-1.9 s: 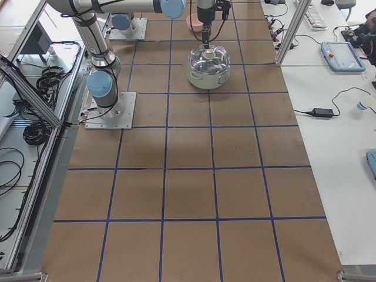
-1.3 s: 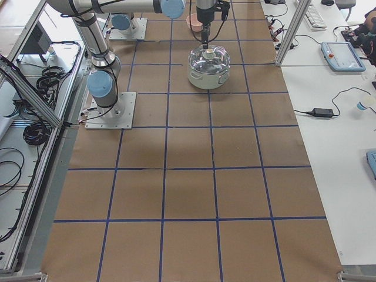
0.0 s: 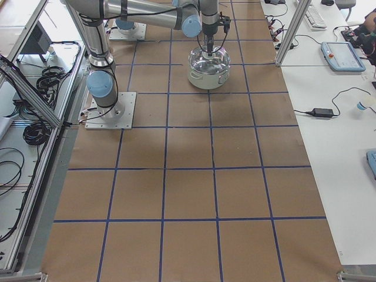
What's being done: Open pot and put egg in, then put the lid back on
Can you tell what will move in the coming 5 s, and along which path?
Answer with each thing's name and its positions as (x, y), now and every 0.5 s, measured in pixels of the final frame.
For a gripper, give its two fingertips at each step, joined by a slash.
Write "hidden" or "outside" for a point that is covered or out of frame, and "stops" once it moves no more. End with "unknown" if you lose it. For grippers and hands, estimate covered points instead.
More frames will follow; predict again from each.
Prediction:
glass pot lid: (209, 58) (209, 58) (209, 58) (209, 58) (212, 57) (216, 55) (220, 53) (219, 56) (218, 58) (216, 59) (215, 60)
robot's left gripper: (201, 1)/(196, 7) (201, 9)/(193, 15) (200, 12)/(193, 17) (200, 16)/(192, 21) (201, 18)/(192, 23) (201, 20)/(192, 24) (200, 22)/(192, 26) (201, 22)/(193, 27) (201, 24)/(192, 28) stops
robot's right gripper: (211, 44)/(210, 56) (209, 46)/(209, 57) (210, 46)/(210, 56) (211, 48)/(212, 57) (211, 50)/(212, 57) (214, 49)/(215, 55) (225, 43)/(225, 48) (223, 46)/(223, 52) (223, 50)/(224, 56) stops

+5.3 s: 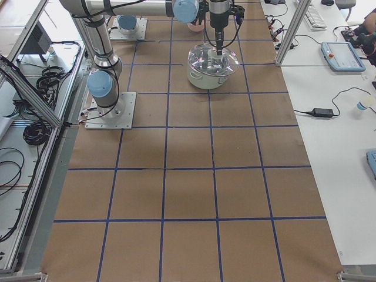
robot's left gripper: (199, 27)/(194, 29) (199, 27)/(194, 29) (199, 27)/(194, 29) (200, 24)/(196, 27) (204, 15)/(200, 18) (206, 14)/(203, 17) (208, 18)/(207, 22) (209, 28)/(210, 32) (215, 41)/(217, 45) (218, 51)/(220, 54) (219, 55)/(222, 59)

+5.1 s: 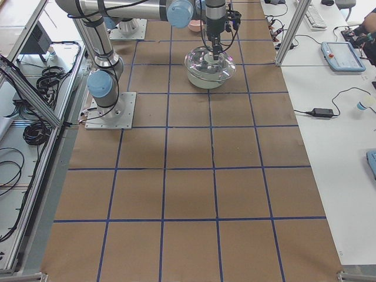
glass pot lid: (210, 64) (209, 61) (209, 58) (211, 53) (213, 48) (213, 48) (213, 48) (213, 48) (213, 48) (211, 50) (210, 51)
robot's left gripper: (219, 55)/(222, 59) (219, 49)/(223, 54) (220, 31)/(224, 37) (205, 1)/(208, 8) outside outside stops
robot's right gripper: (215, 53)/(216, 59) (215, 51)/(215, 57) (214, 49)/(214, 55) (215, 44)/(216, 49) (217, 39)/(217, 44) (217, 38)/(218, 43) (216, 39)/(217, 44) (216, 39)/(217, 45) (216, 38)/(217, 44) (215, 39)/(216, 44) (212, 44)/(213, 49)

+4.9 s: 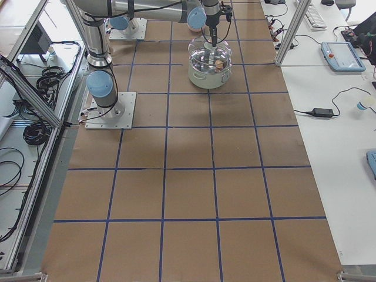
glass pot lid: (210, 51) (209, 53) (209, 55) (209, 56) stops

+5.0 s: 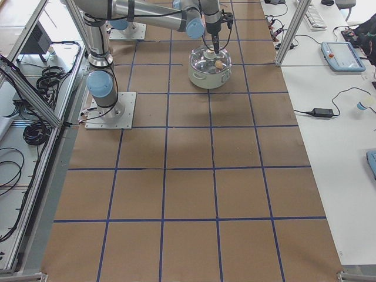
robot's right gripper: (216, 46)/(217, 54) (220, 38)/(221, 50) (215, 36)/(214, 48) (213, 35)/(212, 46) (212, 34)/(211, 46) (206, 33)/(204, 45) (204, 33)/(203, 45) stops

